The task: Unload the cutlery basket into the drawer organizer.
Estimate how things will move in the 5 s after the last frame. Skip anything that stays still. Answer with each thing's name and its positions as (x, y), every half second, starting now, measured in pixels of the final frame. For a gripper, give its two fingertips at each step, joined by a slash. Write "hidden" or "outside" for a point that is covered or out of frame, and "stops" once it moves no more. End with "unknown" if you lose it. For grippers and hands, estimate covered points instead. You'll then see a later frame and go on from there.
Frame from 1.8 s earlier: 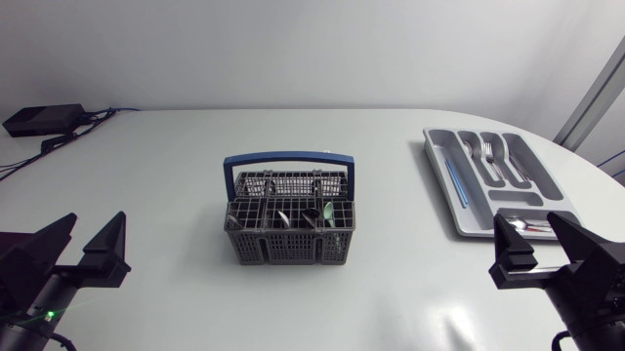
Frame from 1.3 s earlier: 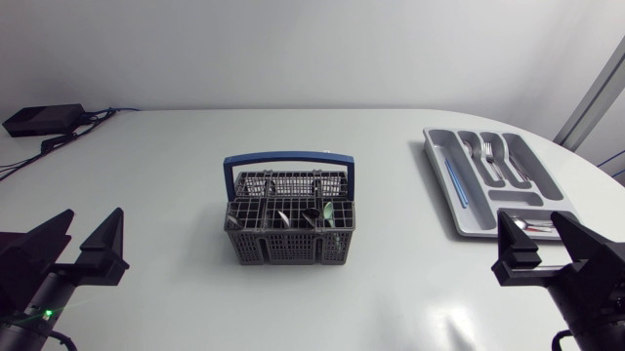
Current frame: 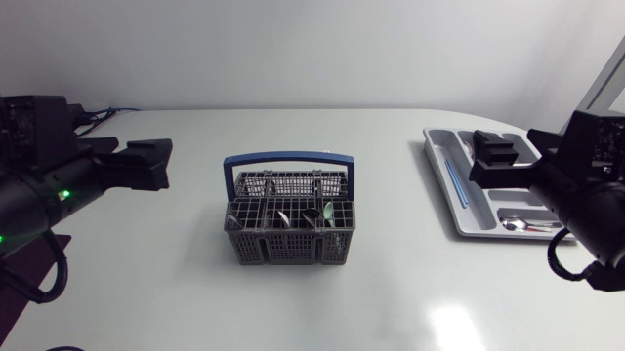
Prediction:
metal teaspoon: (238, 228) (238, 228) (238, 228) (238, 228) (238, 228) (238, 228) (238, 228) (238, 228) (240, 227) (237, 220) (235, 211)
robot's left gripper: (122, 149)/(179, 152) (174, 168)/(226, 171) (186, 183)/(237, 185) (199, 198)/(248, 194) (199, 231)/(251, 219) (205, 239)/(254, 211) (211, 235)/(257, 207) (217, 236)/(262, 210) (218, 237)/(262, 211) (211, 228)/(254, 199) (227, 199)/(228, 199)
robot's right gripper: (470, 135)/(528, 135) (446, 143)/(501, 144) (411, 168)/(463, 167) (389, 191)/(437, 196) (378, 220)/(426, 229) (377, 221)/(425, 234) (356, 217)/(403, 227) (352, 228)/(401, 237) (353, 232)/(402, 241) (354, 235)/(403, 244) (355, 239)/(404, 247)

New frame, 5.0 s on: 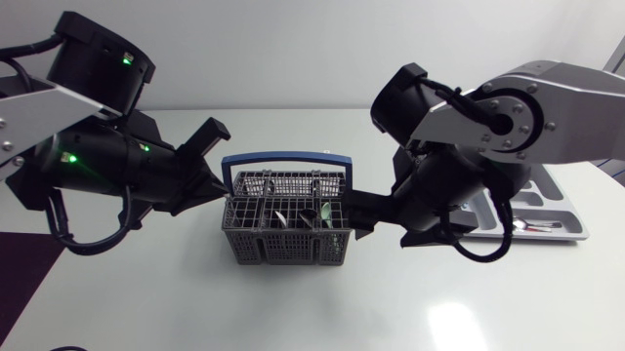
metal teaspoon: (235, 211) (244, 202) (252, 194) (288, 195) (291, 182) (286, 174) (287, 172) (328, 174) (412, 180) (492, 199) (511, 210)
robot's left gripper: (227, 199)/(228, 199) (219, 186)/(220, 185) (242, 184)/(242, 184) (274, 179)/(274, 179) (275, 166)/(276, 166) (271, 160)/(272, 160) (272, 163)/(275, 157) (252, 143)/(269, 89) (244, 148)/(270, 95) (243, 197)/(283, 163) (240, 223)/(286, 199)
robot's right gripper: (355, 239)/(404, 247) (341, 221)/(390, 225) (334, 210)/(371, 192) (311, 222)/(344, 178) (285, 231)/(313, 189) (280, 191)/(294, 172) (283, 179)/(284, 177) (311, 192)/(311, 192) (413, 186)/(413, 186) (479, 207)/(479, 207) (518, 206)/(518, 206)

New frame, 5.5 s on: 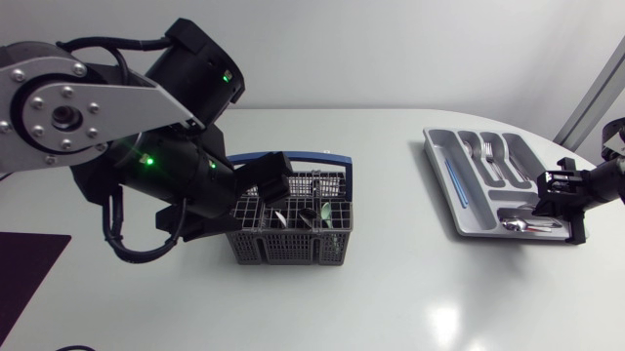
metal teaspoon: (283, 225) (283, 225) (283, 225) (283, 225) (283, 225) (283, 225) (283, 225) (279, 223) (276, 220) (272, 216) (269, 206)
robot's left gripper: (237, 234)/(287, 215) (239, 240)/(288, 221) (239, 247)/(289, 227) (242, 241)/(291, 216) (259, 239)/(290, 222) (272, 229)/(288, 220) (278, 221)/(285, 217) (281, 221)/(282, 220) (275, 220)/(275, 220) (270, 206)/(270, 206) (266, 193)/(267, 193)
robot's right gripper: (532, 218)/(532, 218) (535, 225)/(535, 197) (499, 199)/(511, 167) (454, 191)/(475, 157) (422, 206)/(447, 174) (404, 231)/(428, 197) (403, 231)/(428, 198) (402, 235)/(426, 201) (398, 241)/(423, 206) (395, 244)/(420, 208) (393, 242)/(417, 206)

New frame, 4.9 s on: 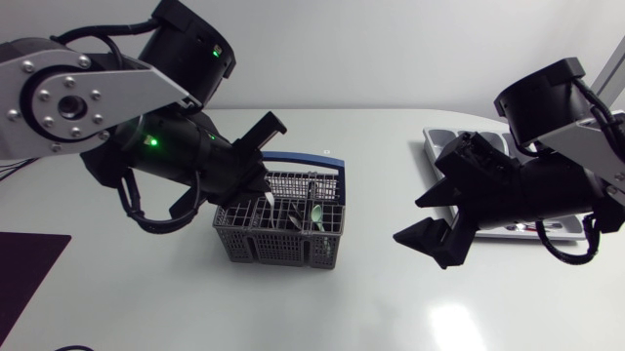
metal teaspoon: (270, 209) (265, 193) (271, 190) (293, 206) (302, 214) (329, 217) (372, 222) (416, 227) (475, 222) (538, 214) (534, 220)
robot's left gripper: (268, 197)/(268, 197) (259, 182)/(259, 181) (261, 176)/(262, 175) (284, 193)/(285, 193) (296, 207)/(297, 206) (295, 203)/(296, 203) (286, 204)/(306, 177) (279, 183)/(310, 134) (275, 225)/(315, 194) (278, 237)/(321, 215) (277, 245)/(319, 226)
robot's right gripper: (393, 243)/(417, 207) (387, 243)/(411, 204) (363, 240)/(386, 193) (310, 251)/(335, 199) (293, 244)/(312, 210) (299, 226)/(301, 221) (313, 240)/(314, 240) (392, 246)/(392, 246) (470, 243)/(470, 243) (521, 222)/(521, 222) (534, 222)/(534, 222)

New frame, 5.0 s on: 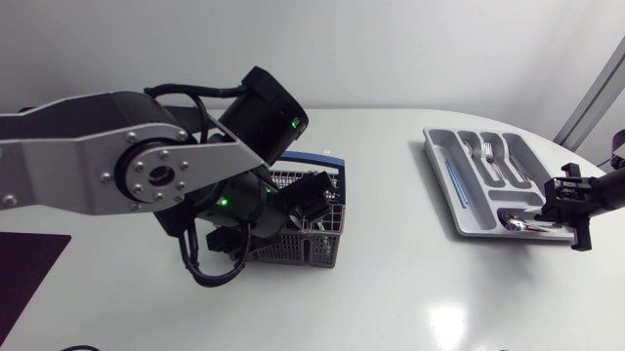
metal teaspoon: (298, 227) (298, 227) (298, 227) (298, 227) (298, 227) (298, 227) (298, 227) (297, 224) (296, 218) (294, 212) (291, 206)
robot's left gripper: (277, 245)/(319, 226) (269, 237)/(311, 219) (268, 231)/(298, 215) (271, 231)/(292, 217) (279, 234)/(298, 219) (287, 231)/(300, 221) (294, 226)/(297, 224) (295, 226)/(296, 225) (293, 223)/(294, 222) (295, 205)/(296, 204) (287, 199)/(288, 198)
robot's right gripper: (534, 222)/(534, 222) (542, 236)/(540, 204) (522, 230)/(525, 194) (461, 219)/(473, 184) (409, 231)/(423, 191) (395, 245)/(409, 203) (394, 248)/(408, 205) (392, 248)/(406, 204) (390, 255)/(404, 210) (384, 257)/(398, 209) (382, 255)/(397, 205)

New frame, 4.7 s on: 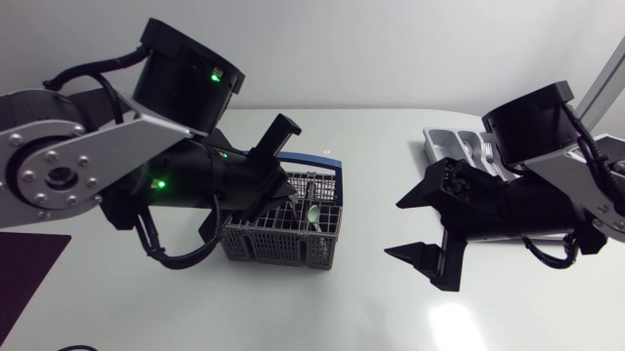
metal teaspoon: (294, 210) (288, 203) (301, 202) (315, 201) (322, 200) (327, 199) (341, 202) (410, 203) (468, 206) (513, 208) (531, 217)
robot's left gripper: (294, 199)/(295, 199) (284, 195)/(285, 194) (286, 190)/(287, 188) (316, 190)/(317, 189) (321, 191)/(322, 190) (316, 190)/(322, 181) (310, 192)/(334, 149) (283, 174)/(312, 113) (268, 206)/(305, 161) (263, 211)/(308, 186) (250, 209)/(297, 205)
robot's right gripper: (384, 257)/(398, 208) (380, 255)/(395, 203) (350, 261)/(369, 204) (310, 248)/(329, 203) (309, 218)/(315, 207) (322, 210)/(322, 210) (334, 220)/(334, 220) (391, 221)/(391, 221) (477, 222)/(477, 222) (523, 216)/(523, 216) (535, 221)/(534, 216)

